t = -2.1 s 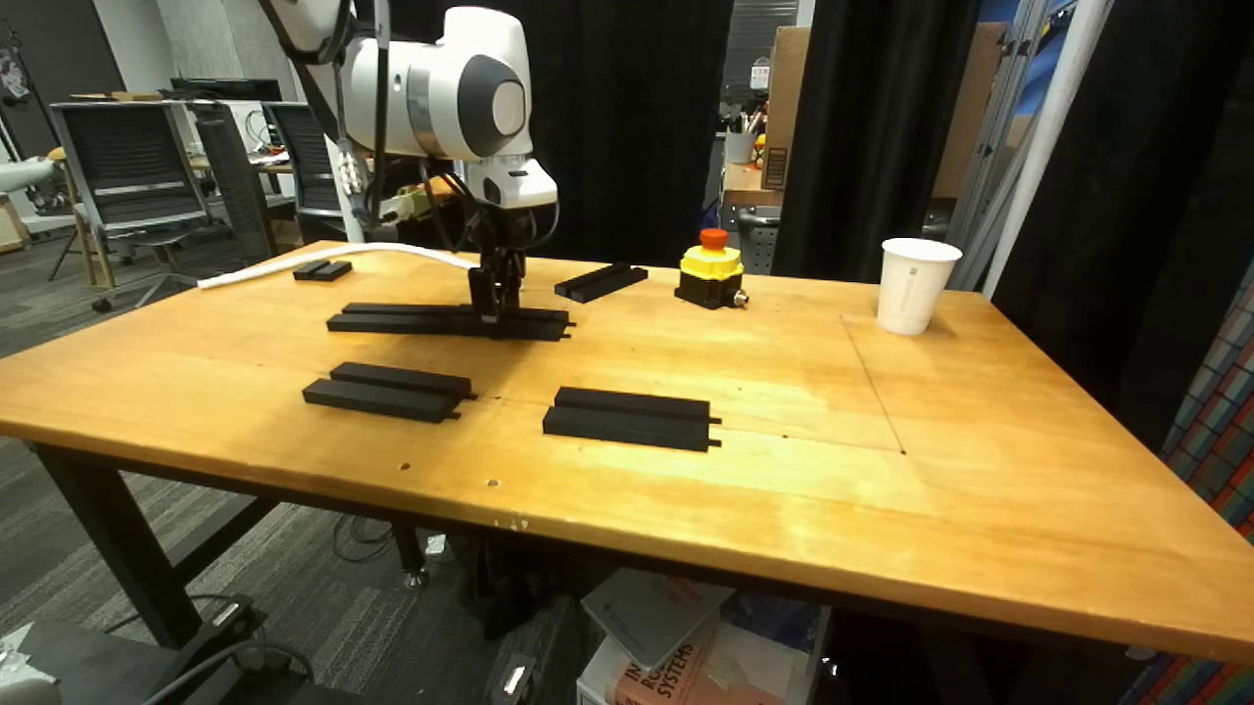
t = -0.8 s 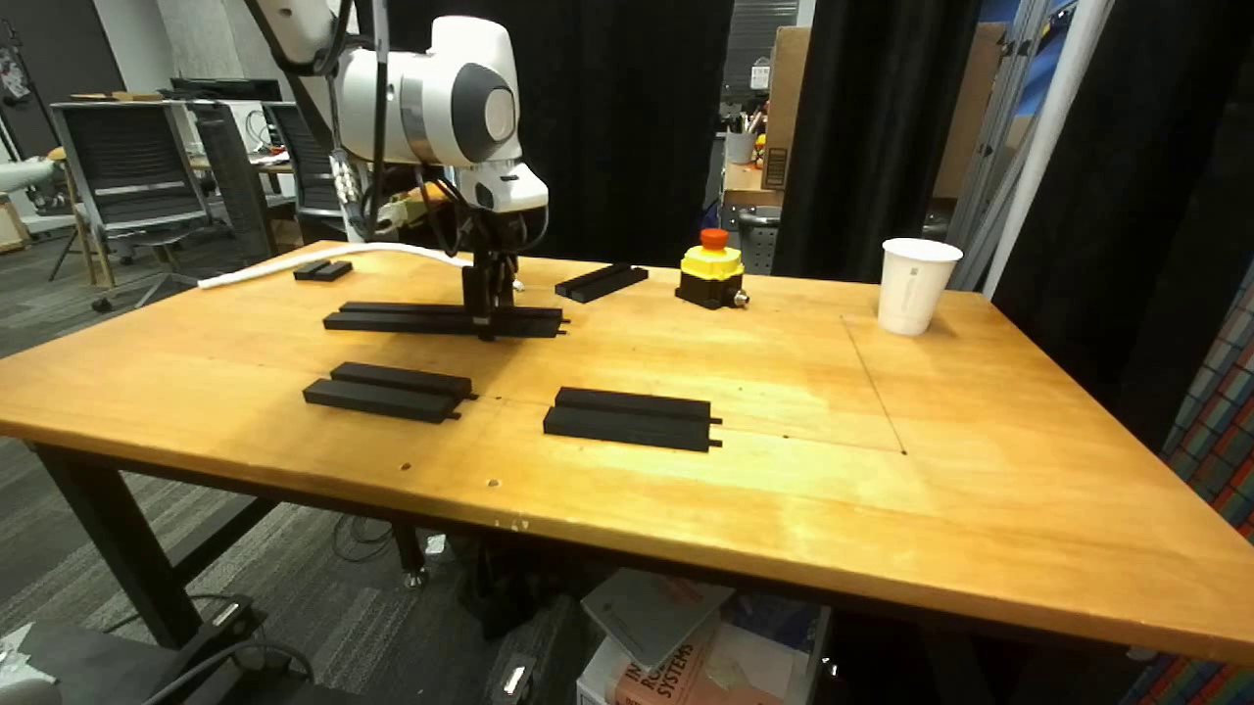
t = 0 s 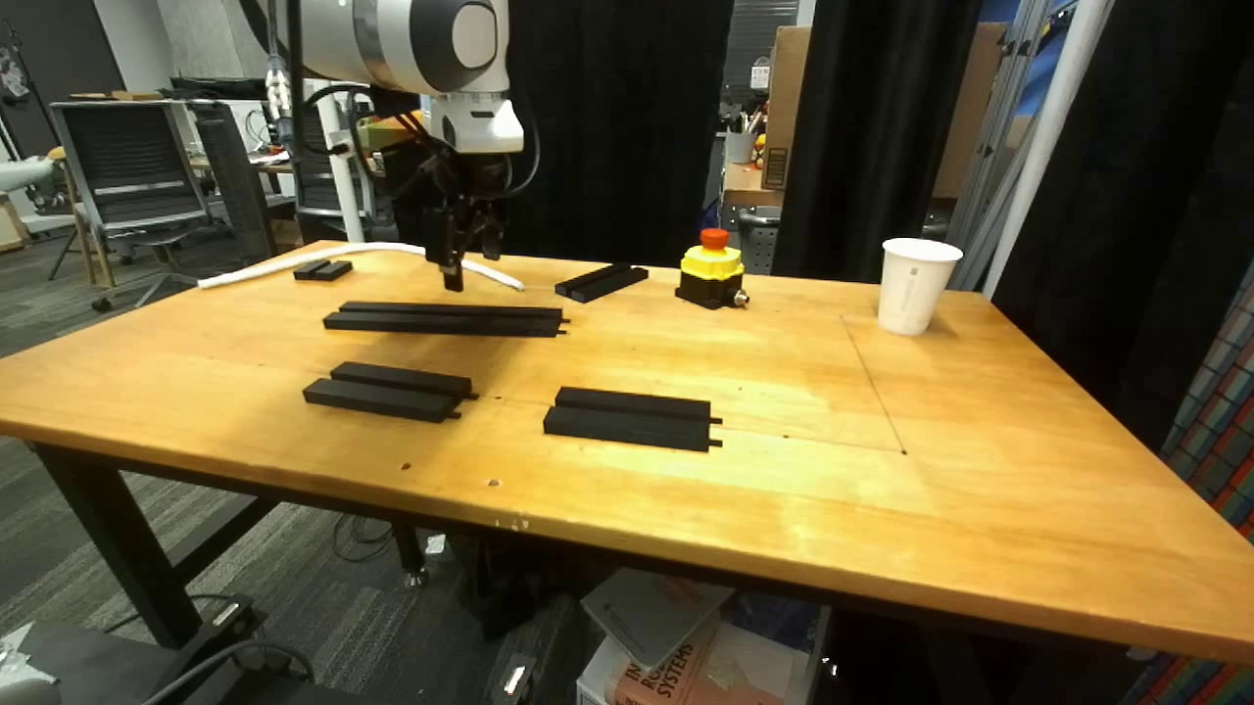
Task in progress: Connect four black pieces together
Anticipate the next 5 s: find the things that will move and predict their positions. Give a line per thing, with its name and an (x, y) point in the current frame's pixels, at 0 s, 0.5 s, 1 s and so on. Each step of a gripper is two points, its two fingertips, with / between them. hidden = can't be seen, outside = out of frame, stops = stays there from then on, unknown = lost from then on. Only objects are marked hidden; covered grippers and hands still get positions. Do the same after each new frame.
black track piece: (388, 392) (388, 392) (385, 401) (380, 419) stops
gripper: (460, 290)/(493, 261) (374, 318)/(427, 290) (357, 379)/(420, 347) (354, 398)/(421, 361) (371, 388)/(432, 348) (330, 403)/(393, 361) (320, 434)/(384, 388) (335, 419)/(390, 371) (309, 418)/(366, 369) (285, 421)/(345, 372) (292, 423)/(352, 374)

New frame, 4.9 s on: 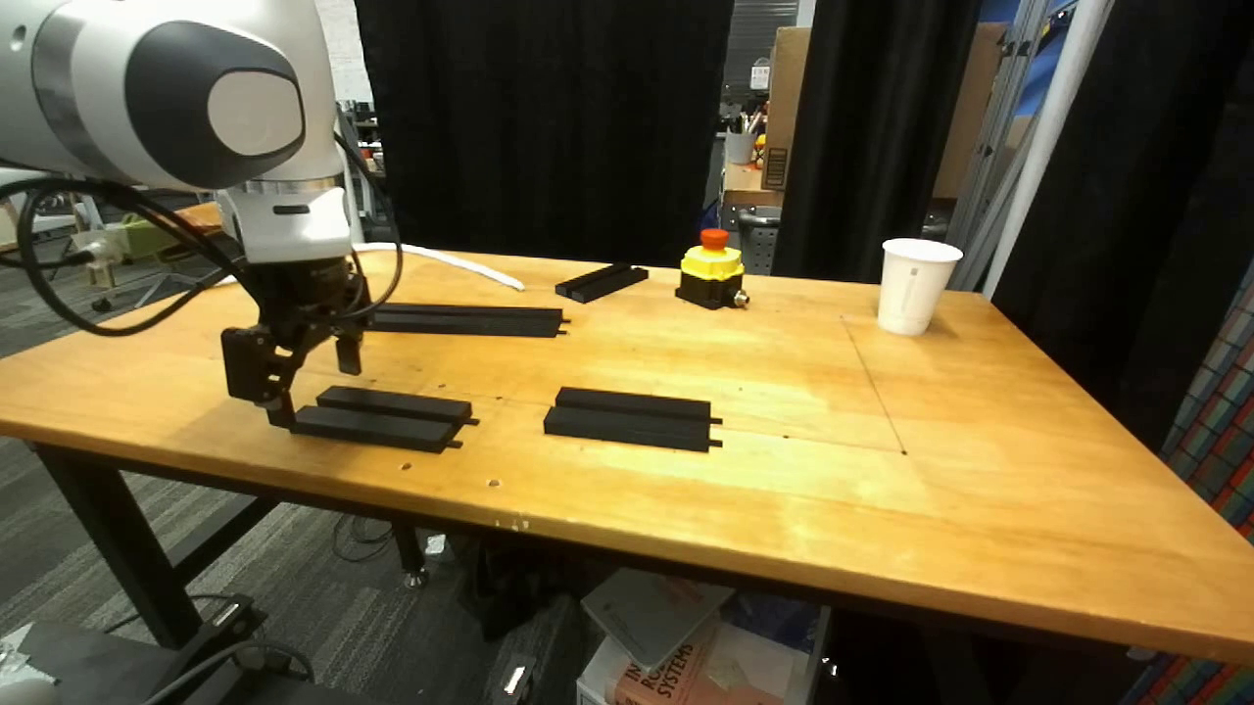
black track piece: (380, 419) (381, 419) (396, 411) (439, 405) (522, 362) (583, 268) (600, 271) (617, 273) (620, 284) (615, 299) (610, 313)
black track piece: (629, 419) (629, 419) (629, 419) (631, 419) (662, 419) stops
gripper: (286, 422)/(347, 373) (317, 430)/(377, 382) (355, 433)/(400, 394) (400, 425)/(437, 388) (494, 387)/(517, 352) (568, 286)/(574, 260) (615, 275)/(607, 252) (616, 289)/(608, 265) (609, 307)/(607, 282) (602, 324)/(606, 300) (590, 327)/(597, 303)

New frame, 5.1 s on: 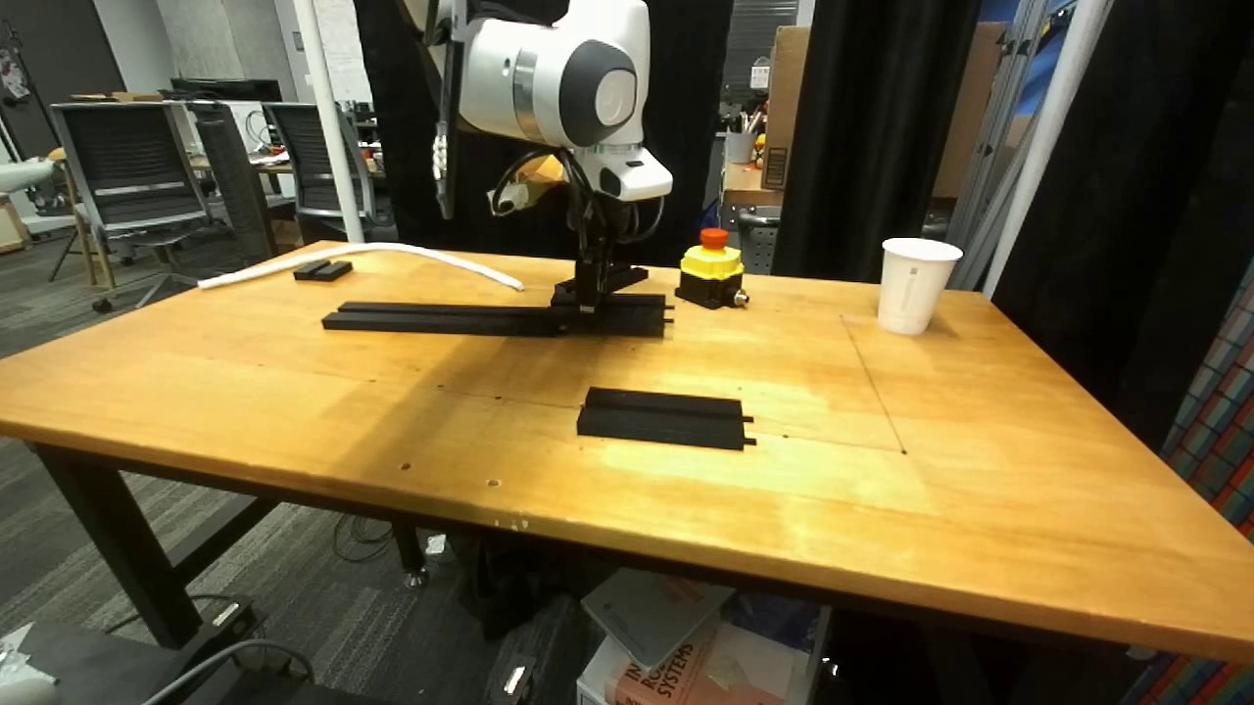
gripper: (590, 327)/(597, 303) (594, 327)/(602, 304) (599, 327)/(606, 304) (603, 327)/(609, 305) (603, 328)/(608, 306) (593, 317)/(598, 296) (596, 317)/(600, 296) (598, 319)/(602, 298) (603, 325)/(607, 304) (610, 330)/(613, 309) (612, 339)/(615, 318)

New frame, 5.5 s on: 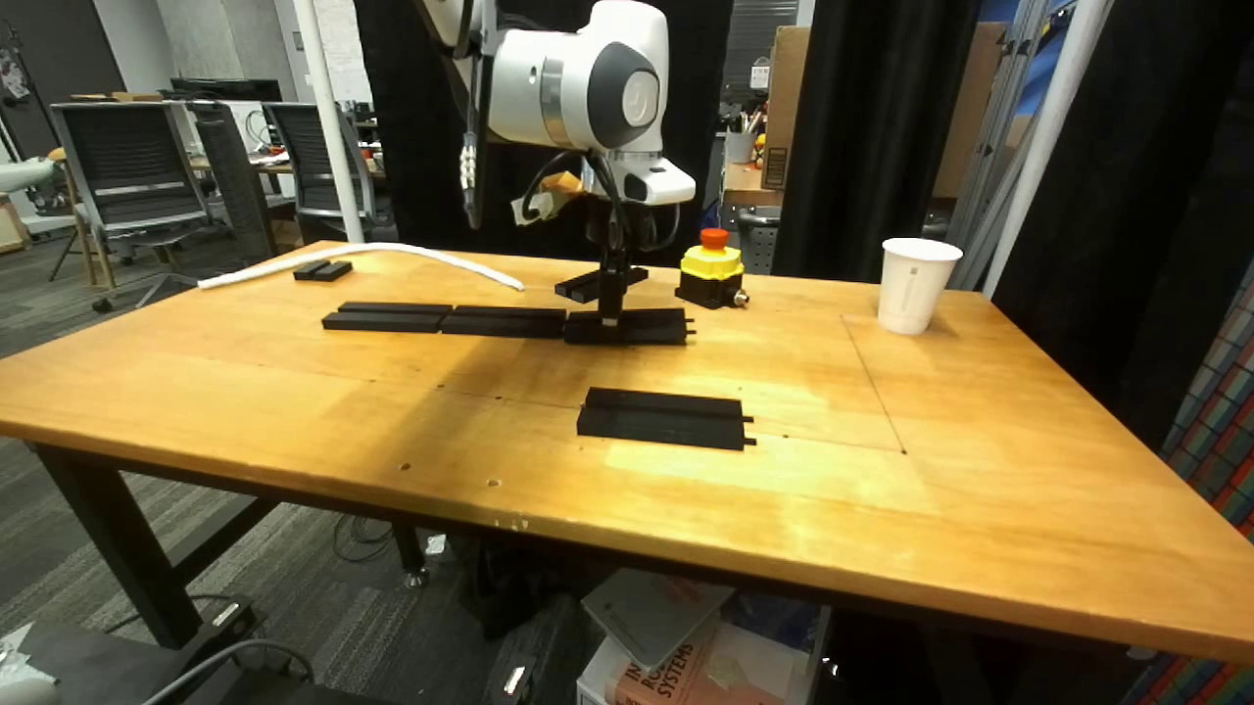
black track piece: (627, 327) (623, 325) (618, 323) (614, 323) (610, 321) stops
gripper: (611, 342)/(615, 321) (607, 339)/(611, 318) (600, 335)/(604, 314) (596, 339)/(601, 317) (593, 335)/(599, 313) stops

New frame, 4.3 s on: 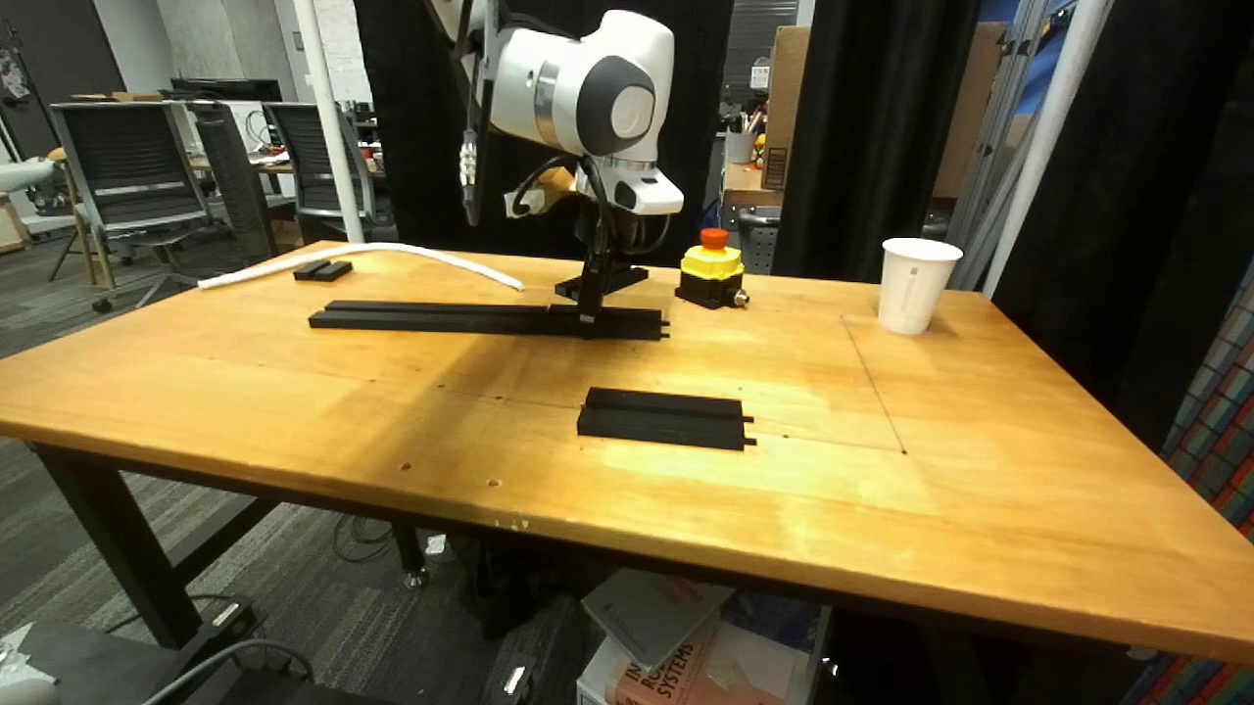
gripper: (587, 338)/(593, 317) (586, 338)/(593, 317) (586, 335)/(593, 315) (584, 333)/(592, 314) (566, 333)/(571, 314) (564, 332)/(568, 312) (557, 334)/(564, 307) (575, 300)/(581, 272) (589, 297)/(601, 262) (587, 371)/(604, 326) (598, 419)/(613, 368)

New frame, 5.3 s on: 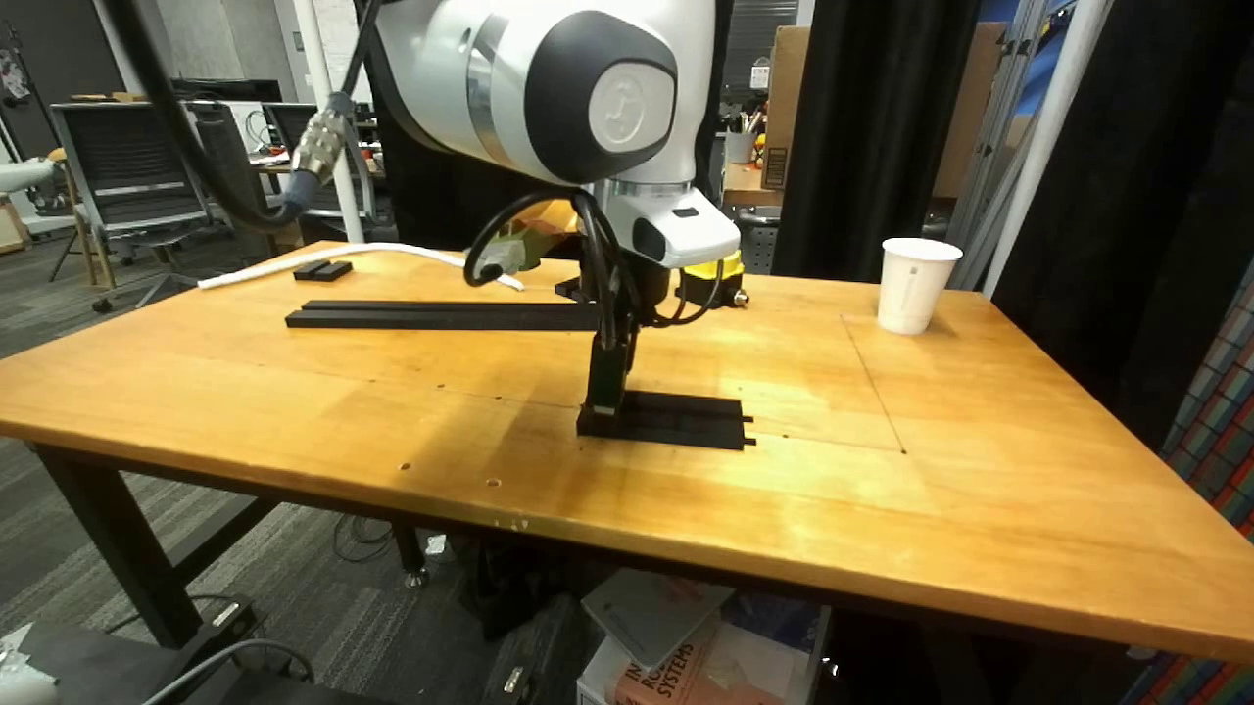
black track piece: (662, 419) (663, 420) (665, 422) (666, 423) (671, 411) (684, 381) (697, 351) (712, 311) (721, 284) (718, 285) (712, 296)
gripper: (606, 428)/(618, 376) (624, 444)/(627, 389) (646, 463)/(644, 405) (668, 461)/(658, 405) (675, 456)/(660, 404) (676, 443)/(665, 404) (700, 398)/(687, 362) (727, 329)/(712, 299) (737, 300)/(725, 274) (726, 302)/(718, 278) (719, 316)/(716, 292)

